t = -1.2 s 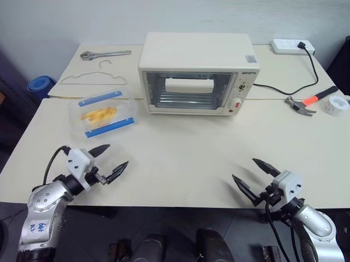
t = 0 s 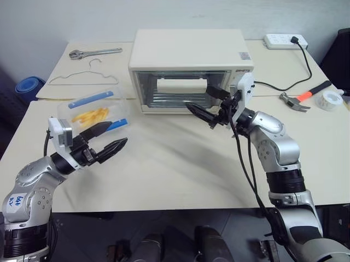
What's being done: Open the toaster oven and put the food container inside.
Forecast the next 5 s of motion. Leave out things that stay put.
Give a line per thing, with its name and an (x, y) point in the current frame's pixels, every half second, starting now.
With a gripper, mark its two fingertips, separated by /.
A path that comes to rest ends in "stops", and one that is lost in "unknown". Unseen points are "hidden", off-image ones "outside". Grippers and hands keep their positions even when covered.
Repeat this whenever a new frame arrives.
glass toaster oven door: (181, 91) (179, 111) (178, 124) (179, 132) (177, 132) (174, 132) (174, 132) (177, 132) stops
clear food container with blue clips: (94, 115) (91, 116) (91, 116) (95, 116) (91, 117) (87, 118) (87, 119) (105, 123) (147, 126) (174, 119) (172, 124)
left gripper: (112, 122)/(127, 138) (118, 101)/(126, 108) (150, 115)/(151, 117) (149, 137)/(150, 139) (116, 130)/(117, 132) (84, 122)/(84, 126) (66, 121)/(67, 126) (77, 120)/(77, 126) (118, 117)/(117, 120) (145, 112)/(144, 115) (127, 96)/(136, 100)
right gripper: (185, 103)/(203, 87) (187, 142)/(201, 119) (199, 157)/(211, 134) (230, 160)/(248, 139) (219, 158)/(235, 134) (207, 155)/(222, 128) (203, 154)/(219, 127) (207, 152)/(223, 127) (213, 154)/(230, 129) (216, 155)/(235, 132) (220, 158)/(237, 135)

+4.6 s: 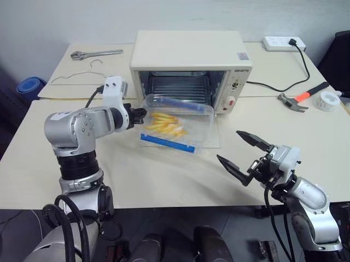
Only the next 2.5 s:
glass toaster oven door: (180, 132) (177, 132) (184, 133) (179, 132) (174, 131) (172, 131)
clear food container with blue clips: (174, 123) (171, 124) (178, 124) (175, 111) (172, 98) (170, 90)
left gripper: (147, 111)/(146, 114) (122, 92)/(133, 97) (143, 150)/(143, 152) (142, 139)/(144, 144) (141, 128)/(146, 135) (131, 133)/(137, 146)
right gripper: (217, 154)/(236, 132) (221, 159)/(237, 136) (186, 169)/(187, 166) (198, 150)/(199, 148) (209, 132)/(210, 130) (226, 129)/(227, 128)

